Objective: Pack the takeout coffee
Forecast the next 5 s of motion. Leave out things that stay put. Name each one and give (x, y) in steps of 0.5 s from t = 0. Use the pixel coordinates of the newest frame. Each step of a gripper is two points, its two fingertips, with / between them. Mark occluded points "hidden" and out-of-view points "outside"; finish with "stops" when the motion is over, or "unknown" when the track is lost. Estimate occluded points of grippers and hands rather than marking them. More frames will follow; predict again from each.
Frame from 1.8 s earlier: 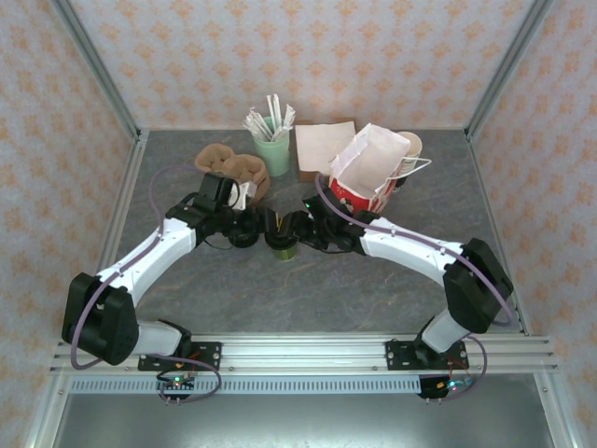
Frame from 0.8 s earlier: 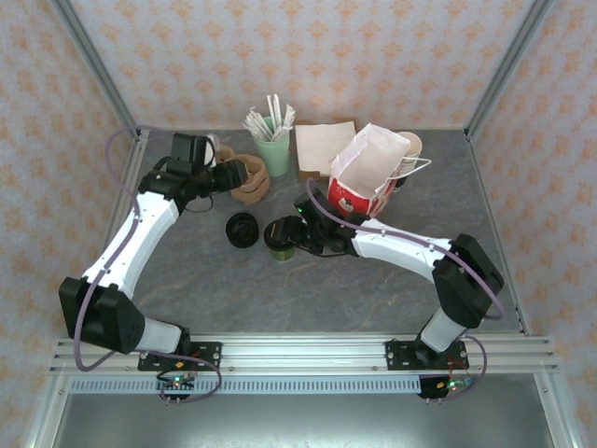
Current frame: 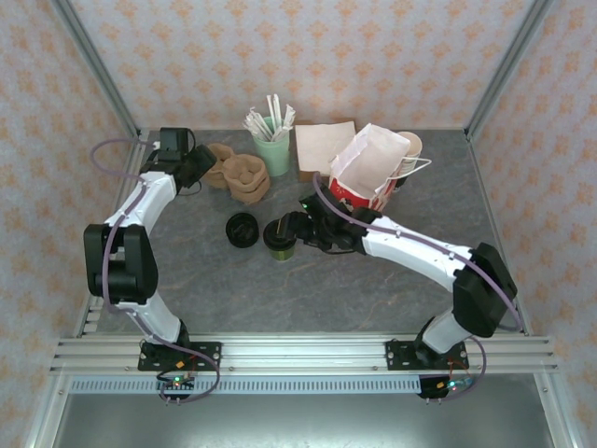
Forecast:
robot's left gripper: (194, 172)/(208, 158) (202, 174)/(209, 164) (201, 174)/(209, 161) (199, 166)/(207, 155) (198, 169)/(206, 157) (199, 169)/(206, 158) (202, 168)/(207, 158) (203, 171)/(208, 161) (203, 169)/(208, 161) (205, 165)/(208, 159) (205, 158)/(206, 155)
robot's right gripper: (284, 230)/(307, 236) (290, 221)/(313, 228) stops

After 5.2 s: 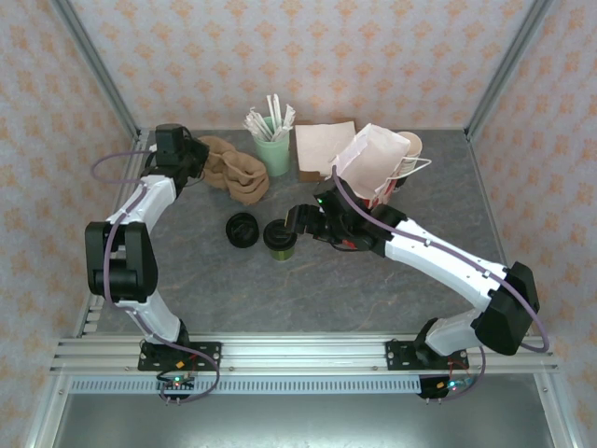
brown pulp cup carrier: (230, 160) (222, 142) (248, 153) (273, 164) (286, 169) (293, 170) (302, 180) (309, 193) (311, 199) stops
robot's left gripper: (203, 150)/(204, 148) (195, 128)/(195, 128) (220, 112)/(221, 112) (250, 134)/(250, 134) (258, 136)/(258, 136) (258, 139)/(261, 138) (255, 151)/(273, 172) (305, 186)/(314, 215) (306, 184)/(312, 209) (313, 191)/(317, 207) (312, 191)/(316, 203)
robot's right gripper: (291, 221)/(314, 227) (297, 212)/(318, 218) (325, 187)/(338, 188) (318, 195)/(324, 191) (314, 205)/(316, 201) (317, 205)/(318, 205) (334, 207)/(334, 207) (333, 222)/(333, 222) (334, 225)/(334, 225) (335, 225)/(335, 225) (340, 220)/(349, 218)

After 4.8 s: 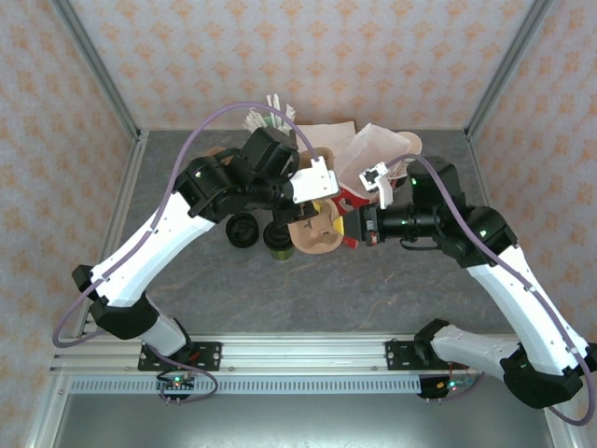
brown pulp cup carrier: (314, 201) (313, 196) (309, 187) (311, 187) (312, 188) (320, 196) (336, 207) (346, 217) (343, 223) (340, 225) (338, 229)
red and white paper bag: (366, 183) (366, 183) (366, 183) (366, 183) (366, 183) (362, 196) (357, 219) (353, 235) (347, 242) (343, 245) (342, 245)
robot's left gripper: (313, 192)/(317, 205) (311, 188)/(315, 200) (306, 177)/(311, 191) (308, 179)/(313, 192) (308, 179)/(313, 192) (318, 184)/(323, 197) (343, 191)/(347, 203) (348, 208)/(352, 217) (342, 217)/(347, 225) (337, 216)/(343, 225) (335, 223)/(340, 230)
robot's right gripper: (336, 225)/(337, 224) (376, 194)/(394, 196) (392, 175)/(417, 187) (380, 174)/(403, 187) (383, 178)/(395, 186) (389, 189)/(390, 189) (385, 206)/(385, 206) (380, 218)/(381, 218) (377, 222)/(378, 222) (373, 228)/(373, 228) (371, 231)/(371, 231)

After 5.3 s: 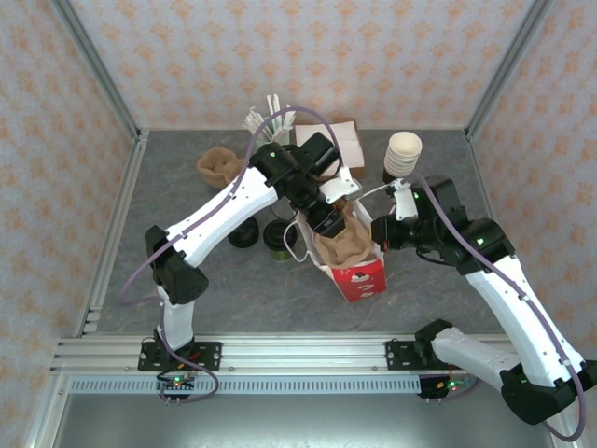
brown pulp cup carrier: (339, 230) (337, 227) (337, 223) (339, 220) (340, 216) (341, 214) stops
red and white paper bag: (343, 243) (341, 239) (340, 235) (341, 232) (342, 230) stops
robot's left gripper: (333, 224)/(339, 232) (333, 224)/(340, 230) (334, 218)/(341, 224) (334, 214)/(342, 220) (333, 211)/(341, 216) (335, 210)/(343, 214) stops
robot's right gripper: (372, 229)/(373, 229) (370, 230)/(381, 229) (374, 235)/(386, 233) (382, 245)/(395, 243) (385, 259)/(399, 255) (384, 234)/(395, 238) (384, 227)/(390, 233) (384, 222)/(388, 227) (384, 223)/(387, 228) stops

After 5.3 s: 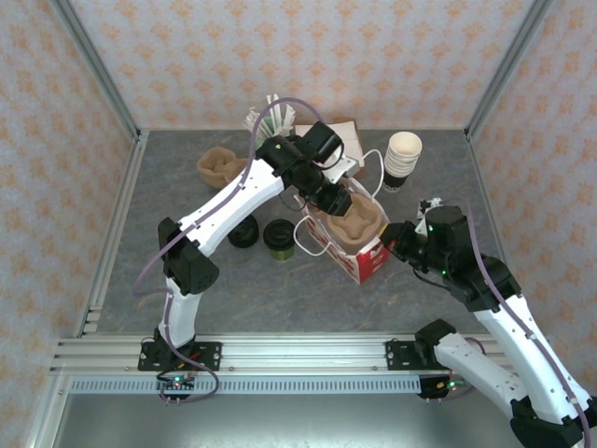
brown pulp cup carrier: (345, 211) (343, 212) (342, 214) (343, 216) (344, 218) (344, 221) (343, 227) (342, 230) (343, 233) (344, 236) (345, 238)
robot's left gripper: (337, 206)/(345, 210) (337, 208)/(344, 213) (336, 210)/(343, 217) (338, 214)/(345, 221) (339, 215)/(345, 222) (338, 220)/(343, 229) (337, 227)/(341, 236) (332, 229)/(336, 238) (331, 232)/(335, 241) (331, 238)/(334, 247) (333, 242)/(336, 251)
robot's right gripper: (382, 232)/(382, 232) (379, 228)/(388, 235) (382, 197)/(396, 202) (367, 201)/(384, 203) (374, 202)/(378, 203) (382, 208)/(382, 208) (381, 210)/(381, 210) stops

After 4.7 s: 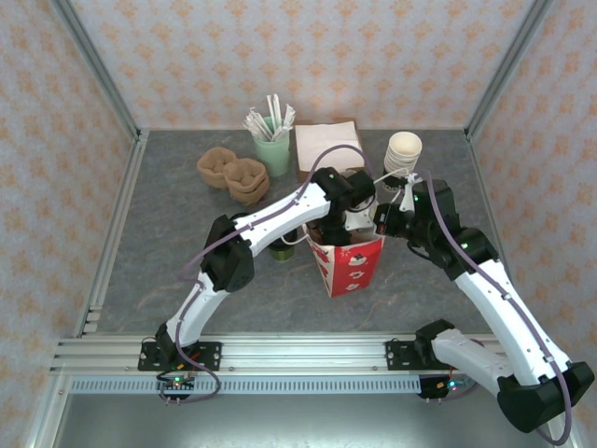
red and white paper bag: (345, 234) (347, 234) (349, 232) (349, 229) (348, 228) (350, 232) (353, 230) (355, 222) stops
robot's left gripper: (332, 240)/(335, 249) (332, 244)/(336, 252) (332, 240)/(339, 256) (333, 224)/(344, 249) (334, 217)/(346, 241) (335, 209)/(346, 235) (349, 183)/(365, 209) (324, 151)/(350, 172) (256, 178)/(289, 190) (246, 232)/(275, 242) (260, 232)/(288, 241)
robot's right gripper: (376, 212)/(377, 212) (377, 212)/(377, 212) (378, 212)/(378, 212) (380, 209)/(380, 209) (382, 205)/(382, 205) (387, 211)/(388, 211) (389, 212)/(389, 213) (387, 207)/(387, 207) (380, 204)/(392, 209) stops

